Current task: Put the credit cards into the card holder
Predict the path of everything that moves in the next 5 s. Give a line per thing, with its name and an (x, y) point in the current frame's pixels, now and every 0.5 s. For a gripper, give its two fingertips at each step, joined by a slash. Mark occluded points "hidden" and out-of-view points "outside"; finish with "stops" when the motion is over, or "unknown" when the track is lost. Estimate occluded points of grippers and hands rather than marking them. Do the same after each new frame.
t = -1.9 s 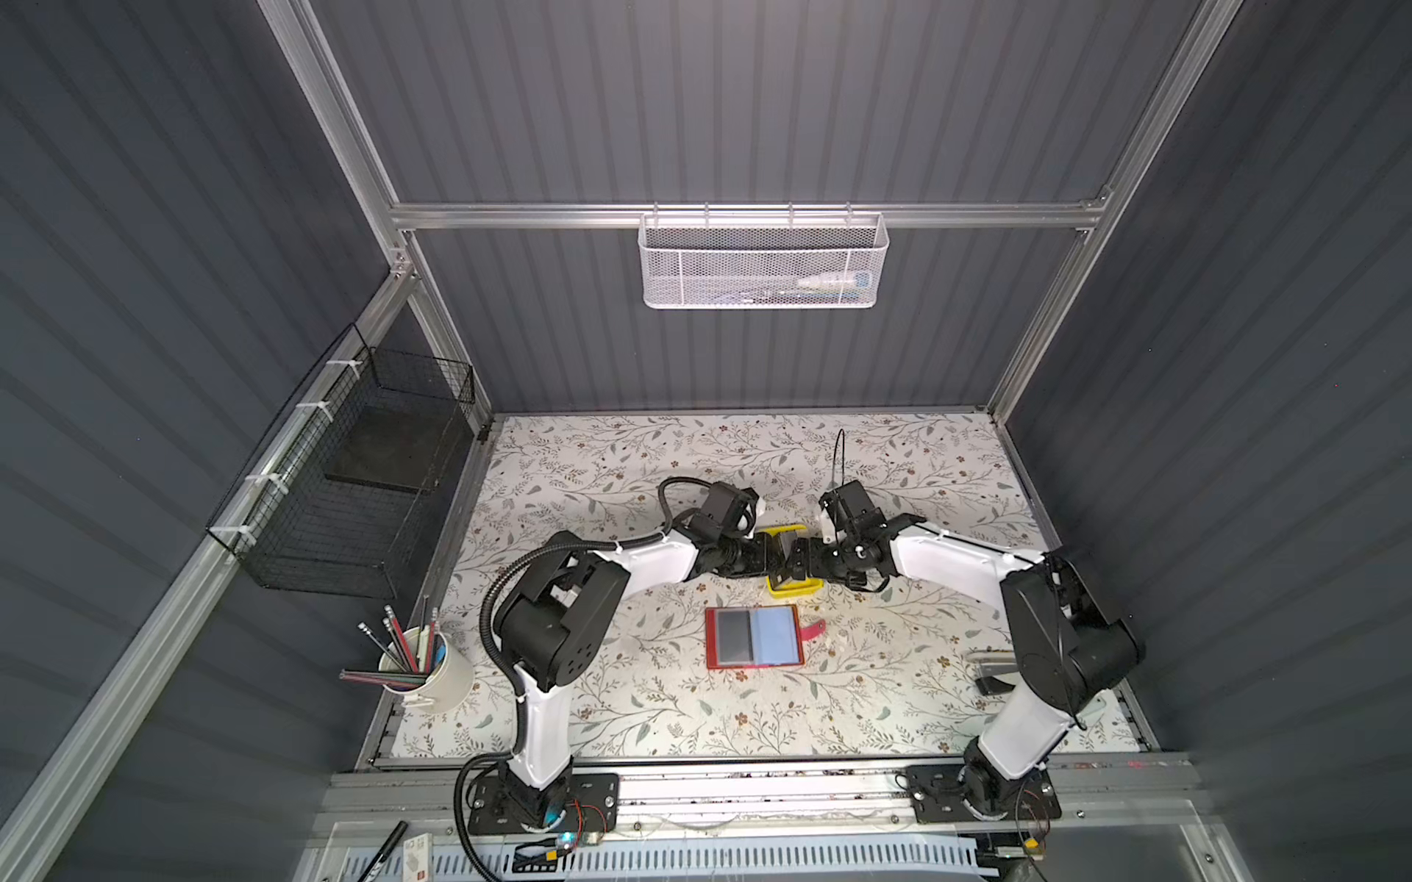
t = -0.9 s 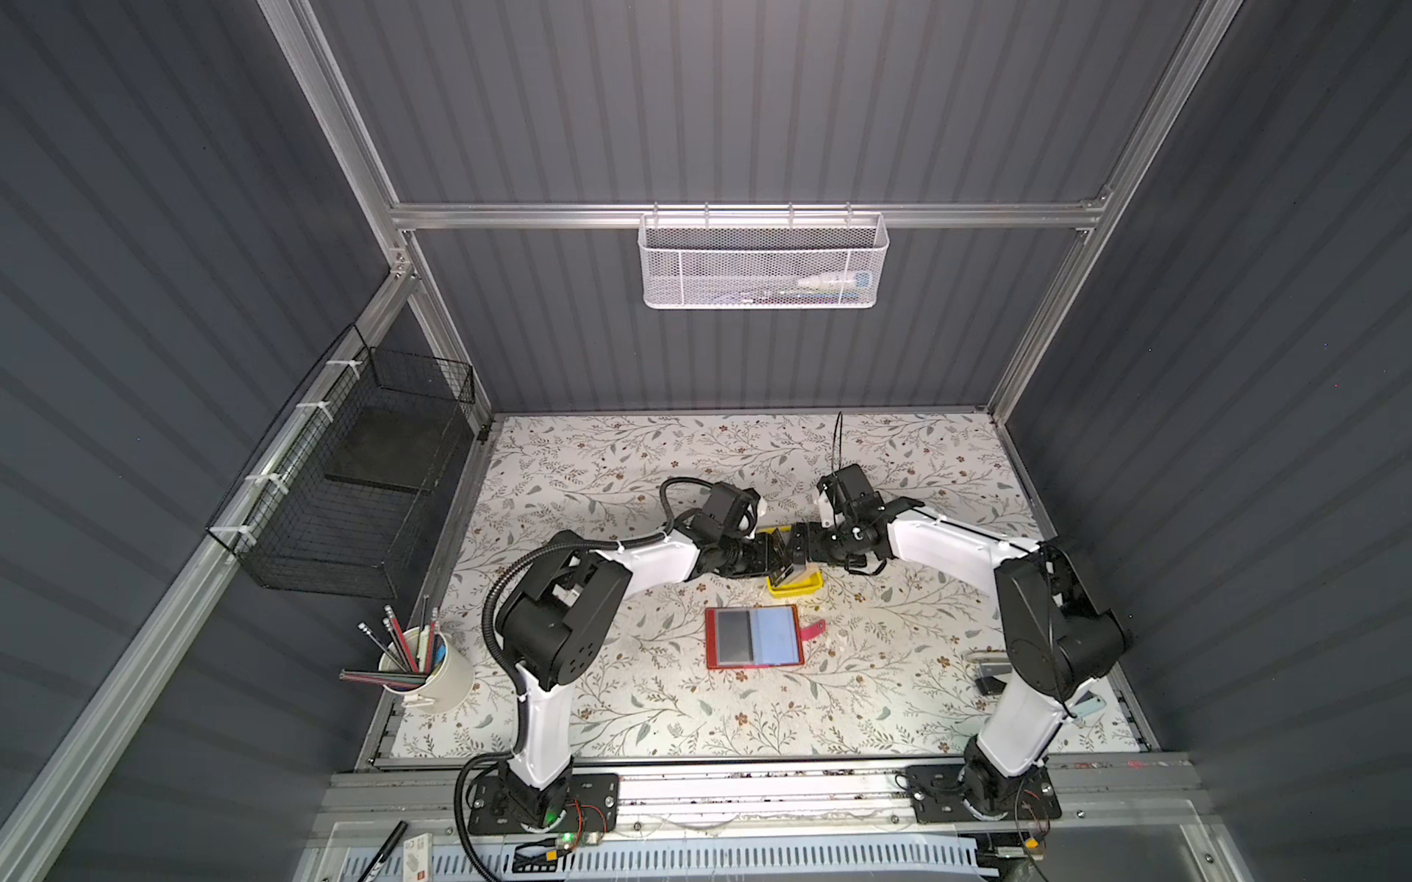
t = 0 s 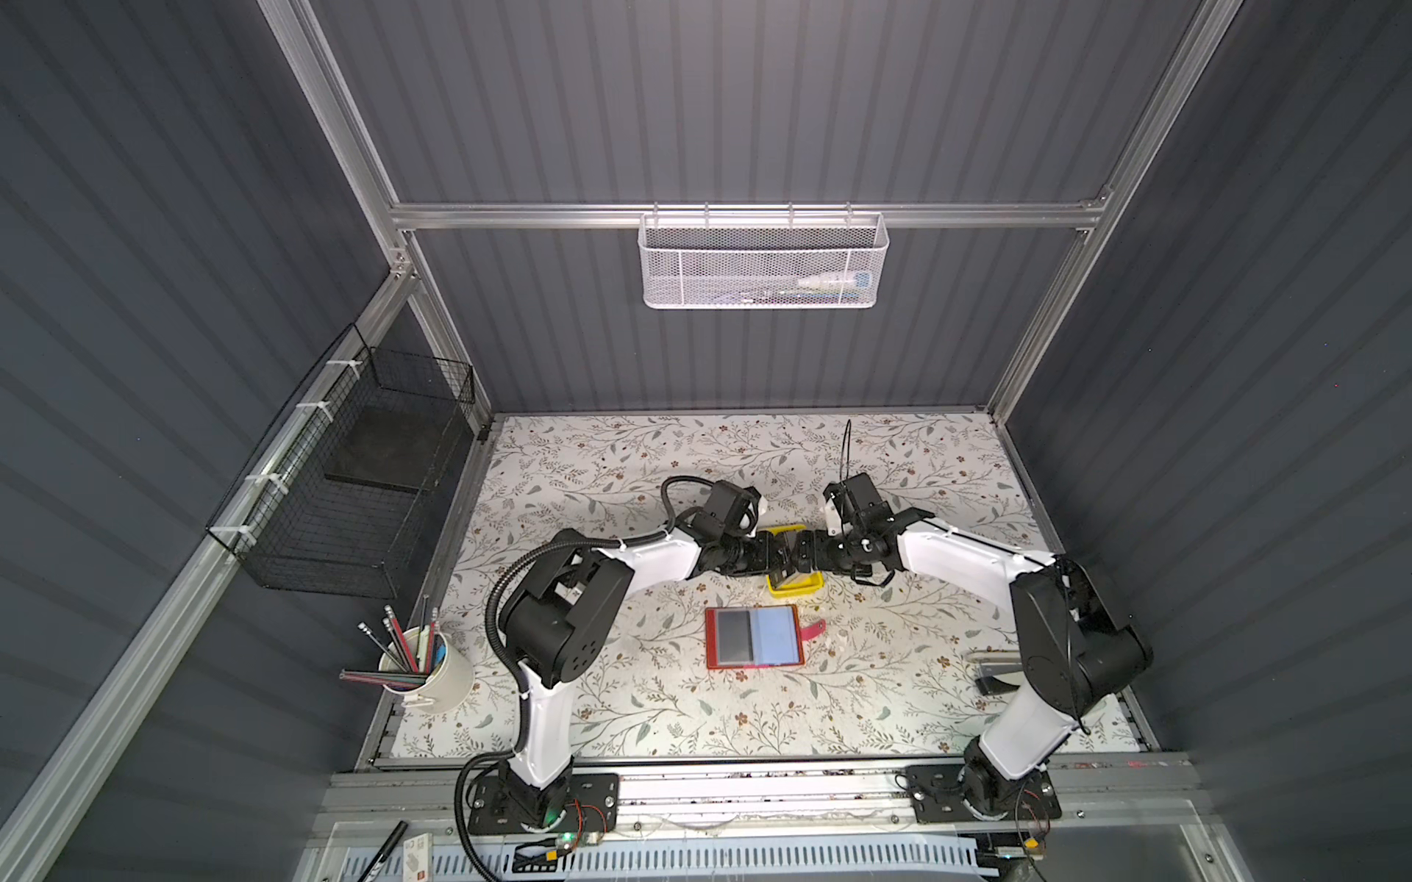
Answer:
robot's left gripper: (777, 562)/(781, 561) (777, 562)/(781, 561) (766, 555)/(770, 555) (752, 568)/(757, 568) (753, 567)/(758, 567) (755, 565)/(759, 564) (755, 565)/(760, 564) (756, 565)/(760, 565) (754, 578)/(758, 577) (753, 582)/(760, 581) (749, 606)/(756, 605)
robot's right gripper: (791, 560)/(831, 563) (791, 553)/(827, 556) (789, 558)/(806, 560) (781, 575)/(792, 576) (780, 575)/(789, 576) (773, 573)/(781, 574) (769, 572)/(776, 572) (769, 562)/(774, 562) (773, 564)/(774, 564) (788, 555)/(788, 555) (811, 577)/(811, 577)

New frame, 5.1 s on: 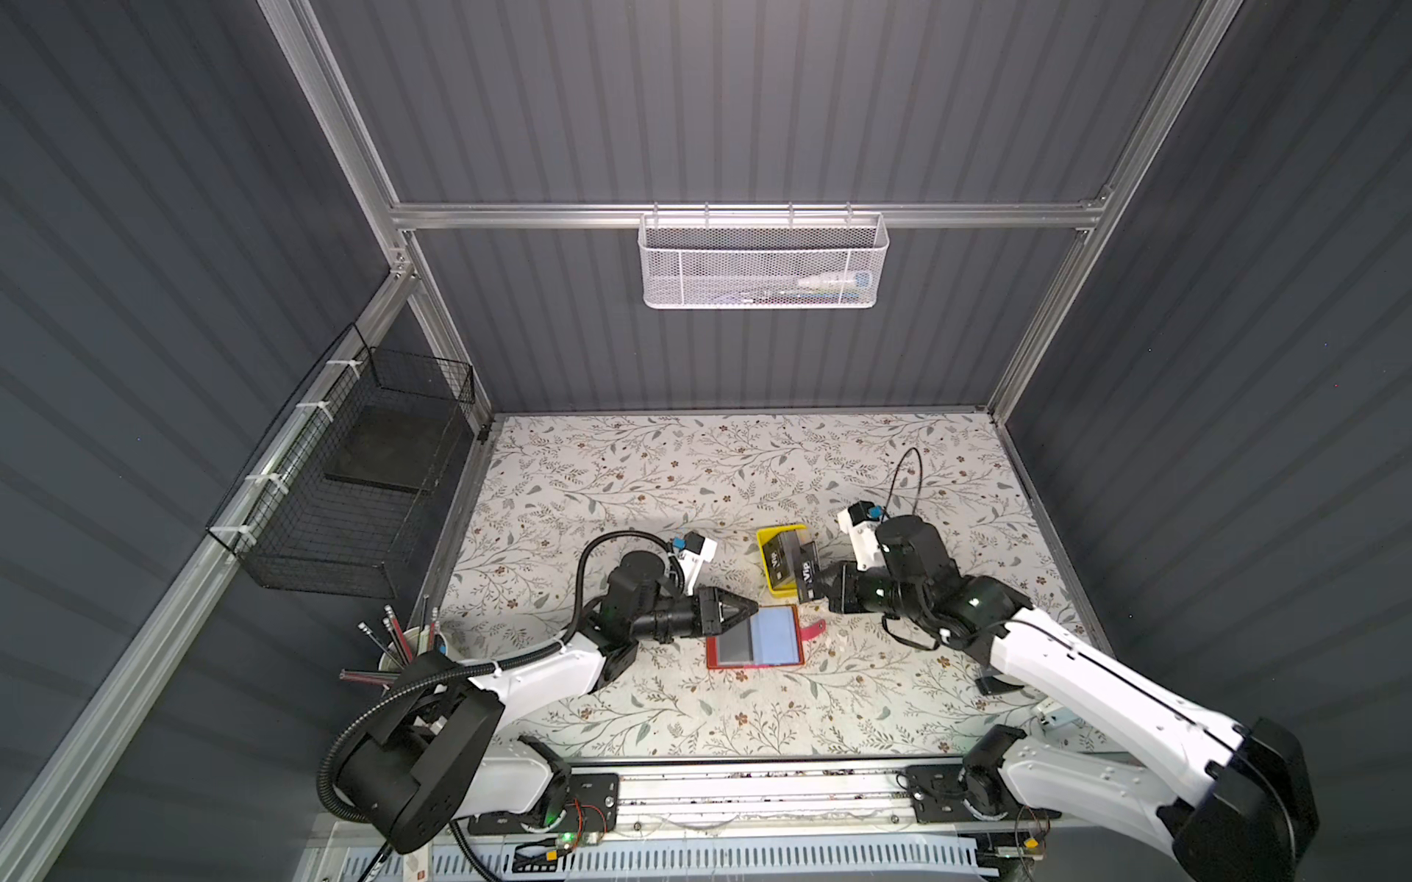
black credit card: (808, 573) (794, 593) (785, 593) (784, 598) (783, 603) (770, 606) (749, 624) stops
robot's left gripper: (749, 609)/(756, 607) (770, 617)/(775, 617) (776, 620)/(780, 620) (776, 616)/(779, 616) (775, 616)/(776, 616) (769, 619)/(769, 619) (745, 631)/(745, 631) (740, 644)/(740, 644) (739, 638)/(739, 638) stops
robot's right gripper: (813, 580)/(814, 580) (805, 605)/(805, 605) (794, 603)/(794, 603) (792, 605)/(793, 605) (794, 614)/(795, 614) (798, 620)/(802, 622) (794, 642)/(807, 644) (801, 655)/(811, 657) stops

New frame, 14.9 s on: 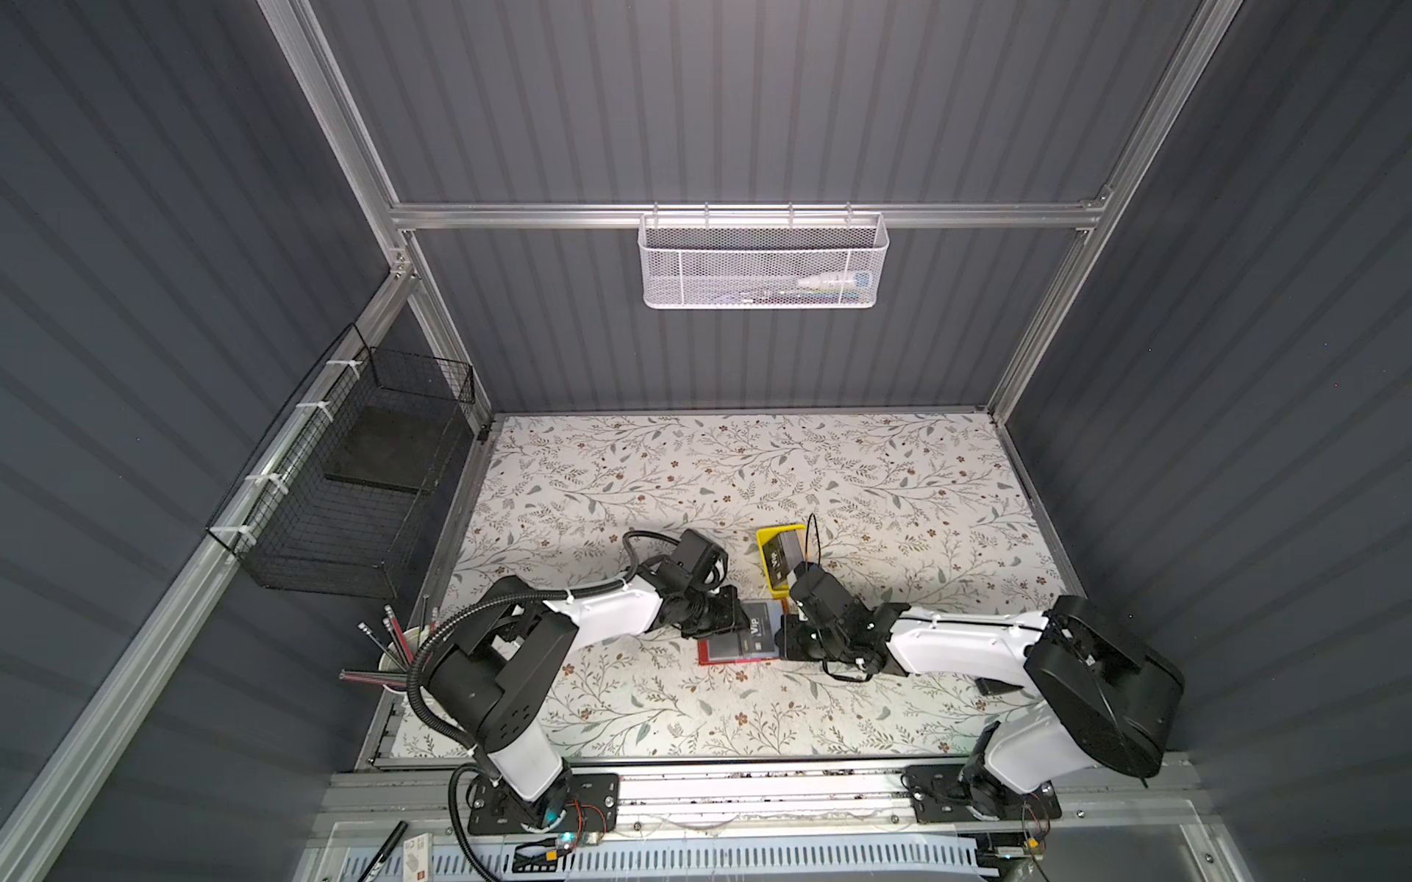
robot's left gripper: (739, 628)/(749, 626) (746, 628)/(754, 626) (748, 628)/(756, 626) (751, 630)/(759, 628) (749, 631)/(758, 629) (730, 623)/(742, 621) (691, 635)/(704, 631) (695, 638)/(709, 633) (702, 641)/(717, 635) (711, 635)/(725, 629) (740, 628)/(756, 624)
robot's right gripper: (774, 641)/(778, 641) (779, 643)/(786, 643) (790, 649)/(795, 649) (791, 649)/(794, 650) (790, 650)/(796, 650) (795, 647)/(802, 648) (800, 639)/(809, 641) (796, 644)/(805, 645) stops

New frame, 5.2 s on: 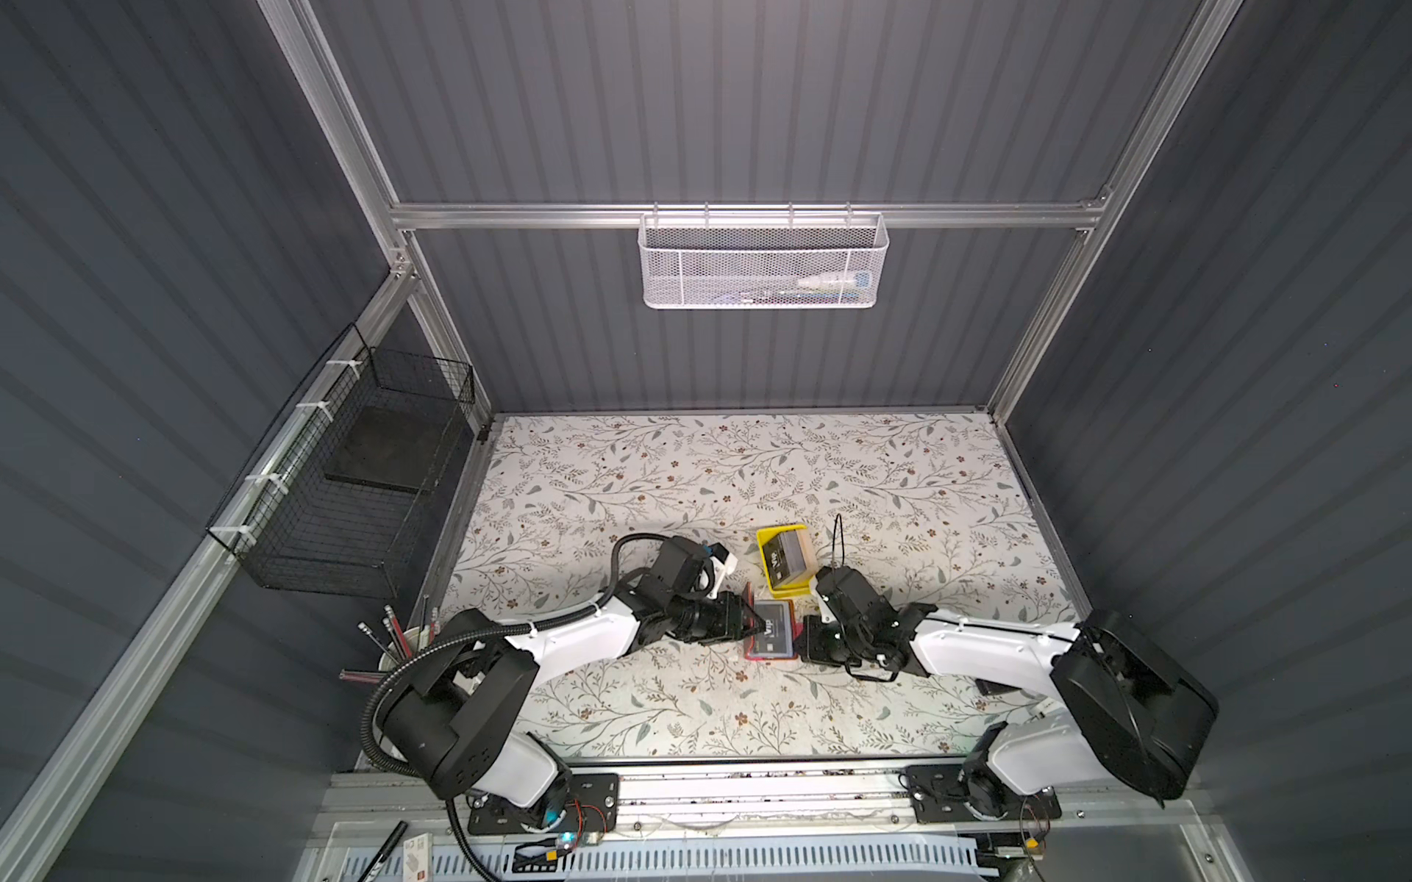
red card holder: (768, 626) (772, 624) (772, 624) (773, 625) (774, 626) (774, 626) (773, 626) (779, 628) (790, 630) (794, 632) (803, 633)
robot's left gripper: (747, 631)/(765, 628) (759, 634)/(780, 630) (763, 638)/(783, 634) (771, 647)/(789, 644) (778, 654)/(795, 652) (778, 654)/(795, 652) (773, 649)/(789, 647) (747, 617)/(764, 615) (768, 634)/(784, 634) (771, 641)/(787, 641) (781, 641)/(797, 642)
robot's right gripper: (793, 647)/(797, 648) (796, 646)/(801, 647) (806, 629)/(813, 631) (810, 626)/(820, 629) (816, 622)/(825, 626) stops

